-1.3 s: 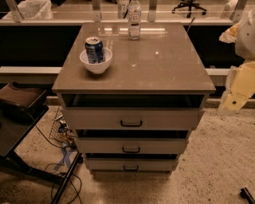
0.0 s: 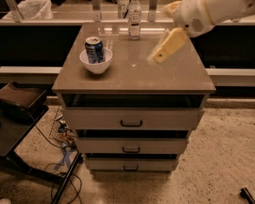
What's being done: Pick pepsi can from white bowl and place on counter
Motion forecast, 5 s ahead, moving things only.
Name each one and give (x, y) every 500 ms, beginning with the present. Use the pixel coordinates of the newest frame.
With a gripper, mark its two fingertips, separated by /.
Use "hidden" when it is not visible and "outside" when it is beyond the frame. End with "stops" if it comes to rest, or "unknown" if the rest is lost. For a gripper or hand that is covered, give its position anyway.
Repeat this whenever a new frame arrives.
blue pepsi can: (95, 52) (95, 52) (95, 52) (95, 52) (95, 52) (95, 51) (94, 51) (93, 50) (91, 43) (96, 34) (113, 29)
robot gripper: (151, 61)/(162, 10) (134, 56)/(146, 7) (122, 56)/(136, 11) (111, 58)/(127, 18) (97, 59)/(114, 23) (86, 59)/(102, 29) (80, 55)/(91, 37) (79, 53)/(87, 39) (78, 44)/(85, 31) (83, 34)/(89, 21) (100, 29)/(106, 16)

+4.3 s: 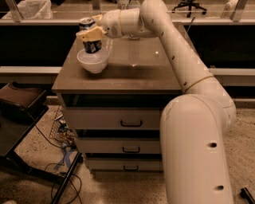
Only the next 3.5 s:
blue pepsi can: (90, 35) (107, 31) (124, 26) (142, 28) (156, 43) (162, 56) (163, 59) (163, 59)
robot gripper: (77, 36)/(84, 22) (95, 31)/(101, 18) (112, 26)/(117, 13) (130, 27)/(135, 14) (143, 42)/(149, 30) (151, 55)/(157, 43) (152, 57)/(158, 46) (152, 57)/(158, 46)

